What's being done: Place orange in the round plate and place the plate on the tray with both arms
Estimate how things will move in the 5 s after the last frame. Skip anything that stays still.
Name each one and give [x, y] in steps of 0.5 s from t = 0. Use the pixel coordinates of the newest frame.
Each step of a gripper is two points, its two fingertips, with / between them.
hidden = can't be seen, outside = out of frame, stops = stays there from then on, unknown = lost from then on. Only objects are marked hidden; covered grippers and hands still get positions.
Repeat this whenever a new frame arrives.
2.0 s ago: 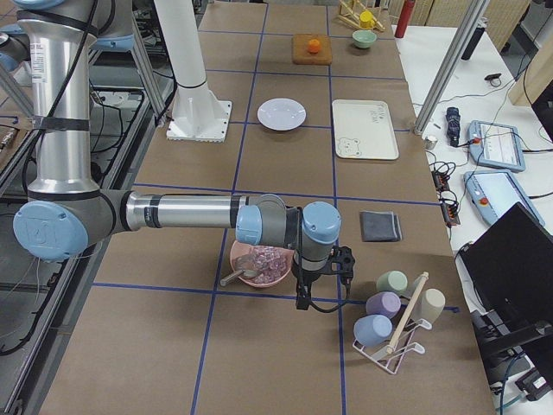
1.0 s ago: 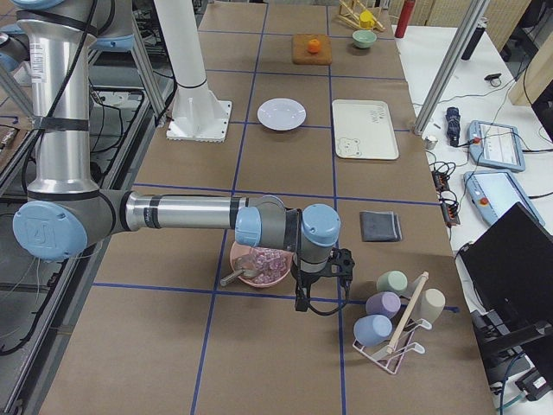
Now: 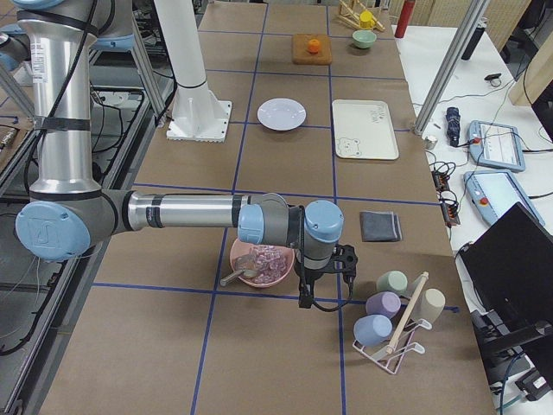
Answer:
robot's left gripper: outside/[320, 7] outside/[322, 7] [327, 15]/[328, 23] [321, 36]/[324, 43] [316, 41]/[318, 49] [314, 40]/[316, 48] [315, 41]/[318, 49] [315, 44]/[317, 53] [314, 46]/[316, 54] [314, 47]/[315, 53] [325, 41]/[327, 47]
robot's right gripper: [304, 272]/[303, 302] [306, 269]/[305, 299] [311, 263]/[312, 293] [312, 260]/[313, 290] [312, 256]/[313, 286] [312, 252]/[313, 282] [312, 252]/[313, 282] [311, 253]/[312, 283] [311, 255]/[311, 285] [312, 249]/[312, 279] [314, 240]/[315, 270]

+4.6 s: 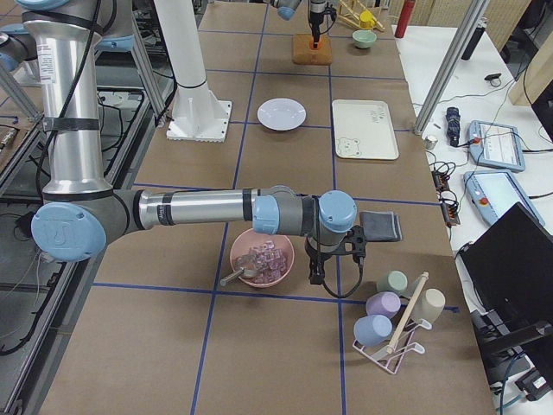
orange: [314, 43] [308, 61] [301, 78] [295, 93] [290, 100] [286, 106] [283, 112] stops
robot's left gripper: [315, 45]/[317, 51] [329, 41]/[332, 48] [315, 71]/[320, 78] [290, 99]/[295, 108] [283, 109]/[288, 118] [282, 110]/[287, 120] [281, 96]/[286, 107] [304, 70]/[307, 81] [320, 49]/[321, 60] stops
robot's right gripper: [312, 247]/[313, 277] [316, 238]/[316, 268] [319, 233]/[320, 262] [318, 227]/[320, 255] [320, 220]/[322, 248] [322, 216]/[325, 244] [331, 195]/[335, 221] [328, 151]/[329, 173] [314, 129]/[310, 150] [297, 116]/[292, 136] [290, 118]/[285, 137]

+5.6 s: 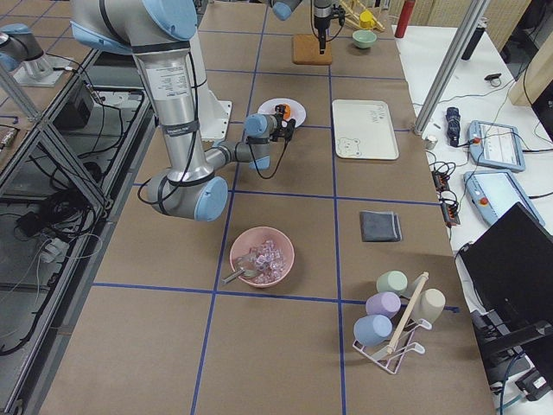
orange: [283, 112] [283, 112] [283, 112] [283, 110] [285, 106] [294, 99] [323, 101] [351, 103] [370, 105] [370, 110] [369, 114]
white round plate: [282, 114] [282, 114] [282, 114] [282, 113] [283, 110] [290, 101] [319, 103] [348, 105] [366, 108] [366, 113] [365, 117]
robot's left gripper: [322, 46]/[323, 57] [322, 45]/[323, 57] [322, 45]/[323, 57] [322, 45]/[323, 57] [322, 45]/[323, 57] [323, 43]/[324, 54] [325, 37]/[325, 48] stops
robot's right gripper: [286, 114]/[281, 133] [285, 116]/[280, 135] [285, 114]/[280, 133] [284, 111]/[279, 130] [282, 114]/[280, 123] [284, 110]/[283, 112] [307, 98]/[306, 100] [349, 103]/[348, 105] [359, 109]/[357, 111] [357, 115]/[356, 116] [356, 122]/[354, 124]

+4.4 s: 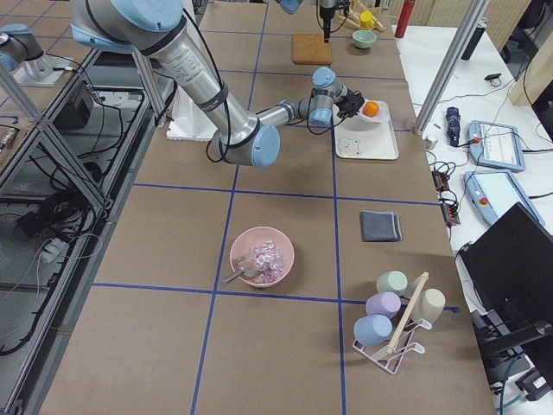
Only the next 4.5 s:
robot's left gripper: [327, 34]/[327, 46] [327, 34]/[327, 46] [327, 33]/[327, 45] [331, 24]/[331, 36] [331, 1]/[327, 11] outside/[319, 0] outside outside/[311, 0] stops
robot's right gripper: [358, 113]/[356, 115] [357, 119]/[355, 121] [348, 134]/[341, 146] [334, 154]/[329, 170] [327, 200]/[331, 221] [314, 249]/[323, 275] [314, 276]/[321, 305] [314, 274]/[318, 304] stops

